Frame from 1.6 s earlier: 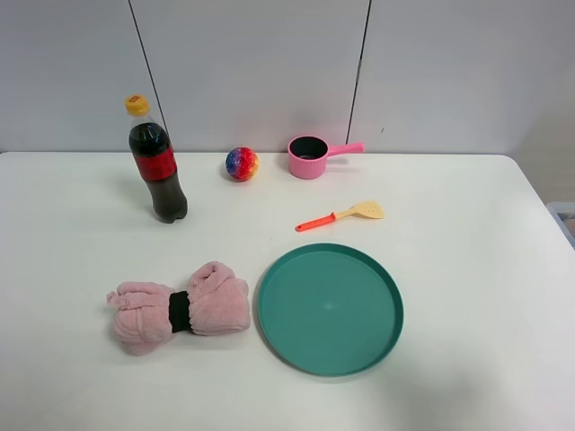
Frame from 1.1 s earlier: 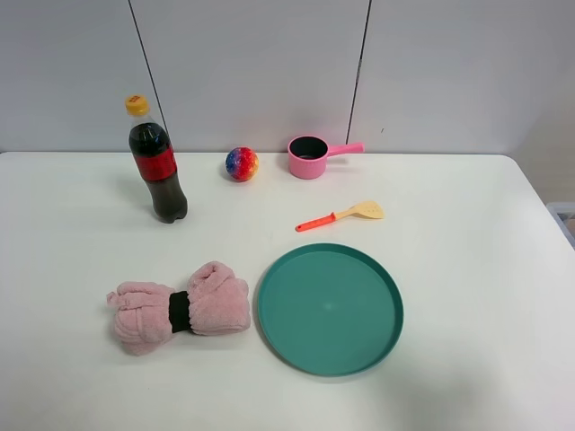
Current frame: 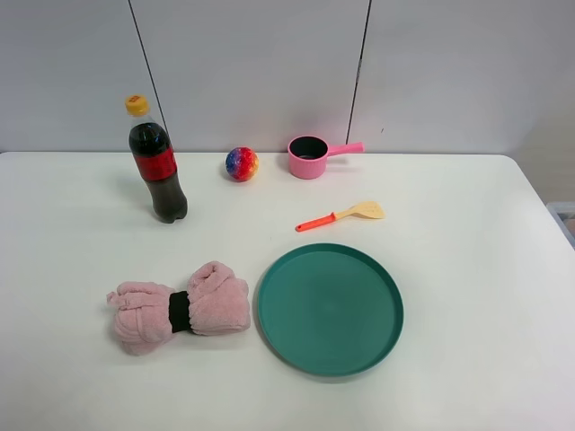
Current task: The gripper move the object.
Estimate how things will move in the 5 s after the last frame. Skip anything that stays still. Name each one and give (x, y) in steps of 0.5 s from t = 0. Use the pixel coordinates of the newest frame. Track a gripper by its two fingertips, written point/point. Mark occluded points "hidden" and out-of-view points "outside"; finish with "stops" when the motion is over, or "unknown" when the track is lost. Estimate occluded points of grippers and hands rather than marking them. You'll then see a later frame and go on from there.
black robot gripper: outside outside (305, 98)/(301, 81) (264, 145)/(259, 126) (224, 192)/(216, 171) (229, 180)/(222, 158) (233, 174)/(226, 150) (231, 182)/(224, 159) (227, 185)/(223, 162) (225, 182)/(223, 161) (229, 179)/(228, 158)

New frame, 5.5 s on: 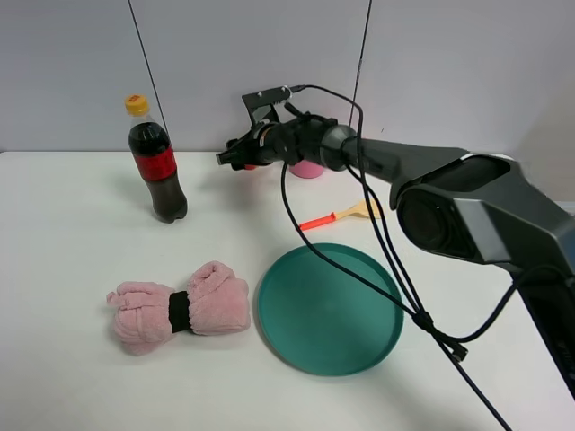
multicolored ball: (249, 153) (274, 139) (299, 126) (333, 138) (377, 182) (421, 226) (428, 237) (430, 243) (431, 247) stops
black robot gripper: (234, 169)/(233, 146) (256, 156)/(264, 133) (278, 143)/(296, 120) (310, 154)/(332, 131) (354, 195)/(373, 174) (399, 237)/(414, 218) (408, 246)/(420, 226) (412, 251)/(422, 230) (411, 253)/(418, 230) (416, 246)/(415, 220) (424, 238)/(418, 213)

